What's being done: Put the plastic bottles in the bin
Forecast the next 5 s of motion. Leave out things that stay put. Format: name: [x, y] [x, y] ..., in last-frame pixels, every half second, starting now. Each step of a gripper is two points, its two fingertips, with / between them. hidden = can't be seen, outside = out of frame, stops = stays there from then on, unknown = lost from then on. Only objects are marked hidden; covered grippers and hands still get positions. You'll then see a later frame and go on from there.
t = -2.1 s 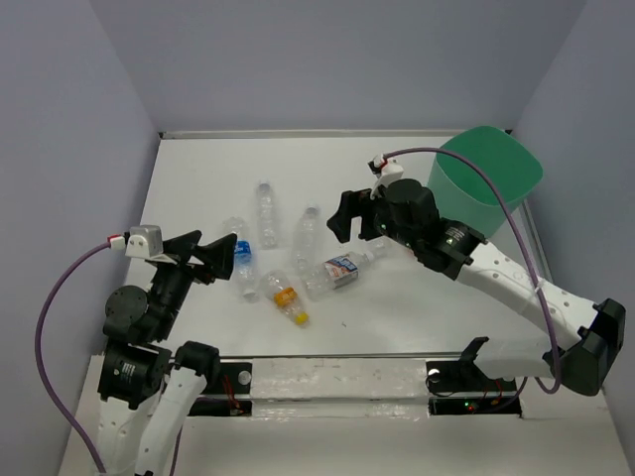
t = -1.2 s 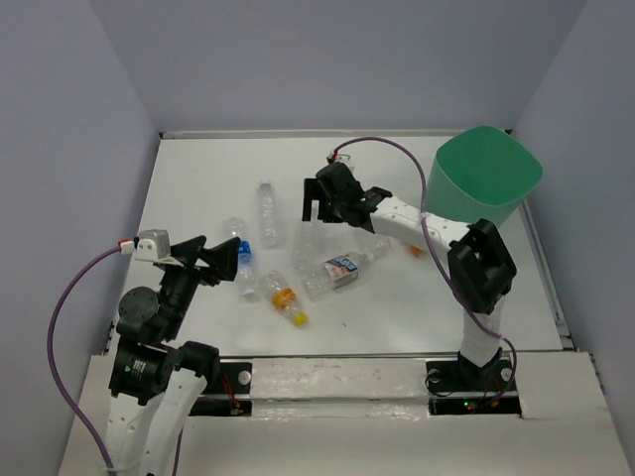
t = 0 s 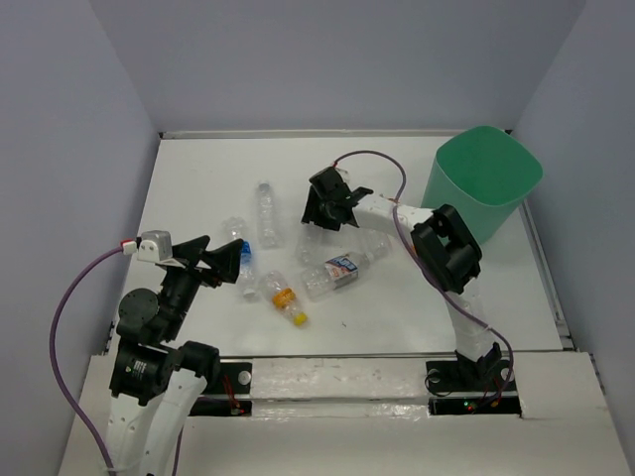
clear plastic bottle: [313, 231] [344, 147] [518, 101] hidden [466, 201] [466, 201] [466, 201] [466, 201] [466, 201] hidden [466, 201]
clear plastic bottle: [266, 215] [266, 215] [266, 215] [266, 215] [266, 215] [266, 215] [272, 212] [326, 183] [511, 97] [498, 139] hidden
right gripper: [305, 222]/[322, 227] [335, 158]/[354, 164] [480, 111]/[519, 126] [434, 132]/[486, 146] [327, 196]/[350, 195] [259, 204]/[278, 204] [258, 218]/[277, 218] [304, 191]/[325, 193] [473, 114]/[498, 123] [472, 120]/[520, 133] [439, 153]/[462, 164]

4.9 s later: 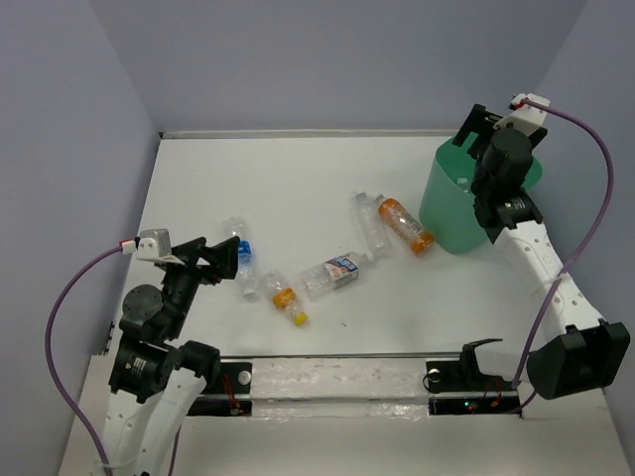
clear plastic bottle: [371, 225] [371, 225] [371, 225] [367, 220] [360, 207] [401, 120] [492, 128] hidden [475, 180] stops
right gripper: [456, 142]/[480, 155] [369, 200]/[389, 200] [354, 224]/[374, 222] [347, 220]/[368, 217] [339, 210]/[361, 205] [385, 138]/[407, 141] [471, 135]/[493, 143] [420, 137]/[443, 142] [379, 187]/[400, 183] [375, 220]/[393, 210] [374, 224]/[392, 214]

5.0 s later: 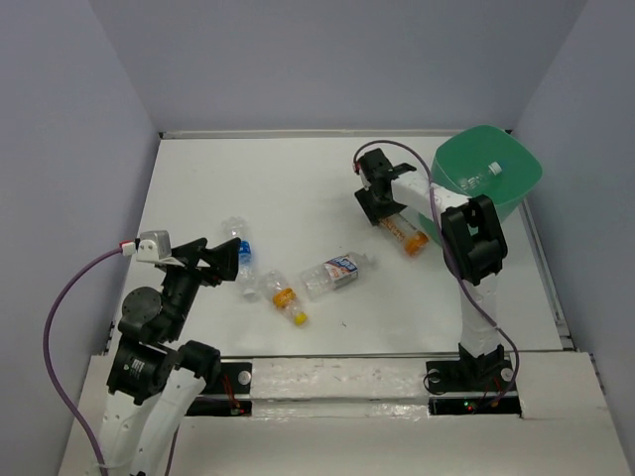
orange bottle with white cap: [399, 226] [407, 152] [456, 156] [473, 171] [478, 174] [478, 174] [478, 174] [478, 174] [478, 174] [478, 174] hidden
bottle with blue label: [242, 259] [242, 259] [242, 259] [242, 259] [242, 259] [242, 259] [258, 243] [335, 165] [511, 103] hidden hidden
left gripper: [205, 239]/[240, 238] [203, 238]/[238, 237] [203, 238]/[238, 237] [202, 237]/[237, 236] [195, 235]/[231, 232] stops
right gripper: [374, 224]/[392, 214] [388, 163]/[410, 161] [439, 150]/[463, 155] [431, 152]/[454, 160] [300, 203]/[323, 201] [234, 237]/[256, 234] [247, 234]/[266, 232] [326, 162]/[347, 168] [494, 105]/[513, 122] [465, 151]/[489, 158] [427, 152]/[449, 160]

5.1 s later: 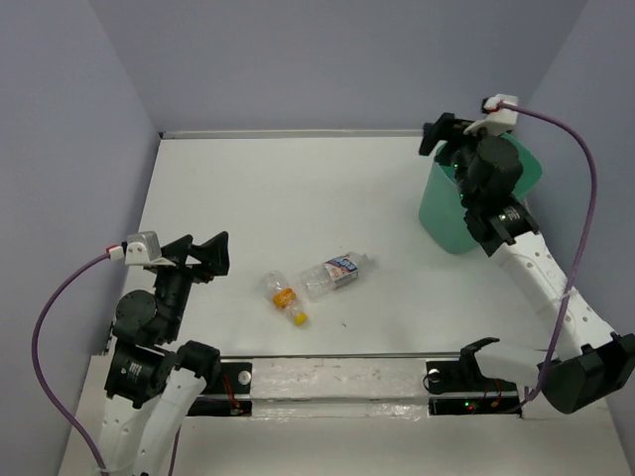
small bottle with yellow cap: [285, 298] [285, 298] [285, 298] [281, 295] [349, 177] [499, 148] [496, 174] stops
bottle with blue, white and orange label: [334, 274] [334, 274] hidden [334, 274] [334, 274] [334, 274] [334, 274] [334, 274] [333, 273] [325, 267] [322, 260]
right gripper: [422, 153]/[443, 161] [297, 280]/[317, 271] [270, 299]/[287, 287] [264, 300]/[279, 289] [336, 177]/[358, 179] [489, 131]/[513, 142] [457, 160]/[481, 170] [343, 260]/[366, 262] [334, 275]/[353, 280] [315, 267]/[335, 272] [304, 268]/[325, 265]

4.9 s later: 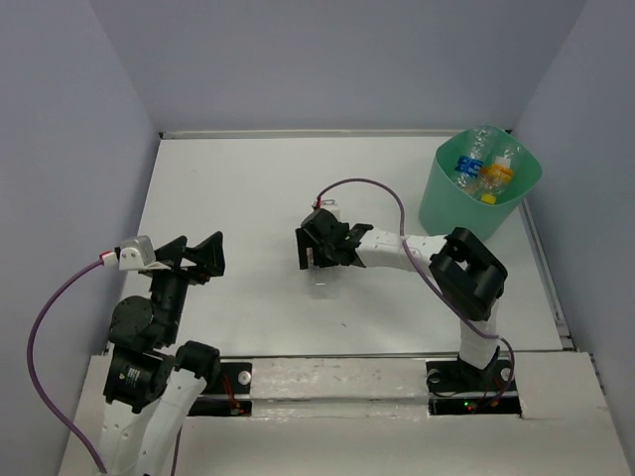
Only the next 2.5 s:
bottle with blue, white and orange label: [320, 261] [360, 226] [511, 99] hidden [498, 166] [501, 164]
left gripper: [185, 237]/[221, 232] [185, 237]/[221, 232] [185, 237]/[220, 234] [187, 238]/[223, 235] [186, 235]/[223, 231] [179, 208]/[215, 222]
right gripper: [303, 269]/[323, 266] [339, 242]/[360, 240] [473, 130]/[497, 140] [459, 163]/[505, 175] [475, 154]/[498, 165] [485, 229]/[518, 192]

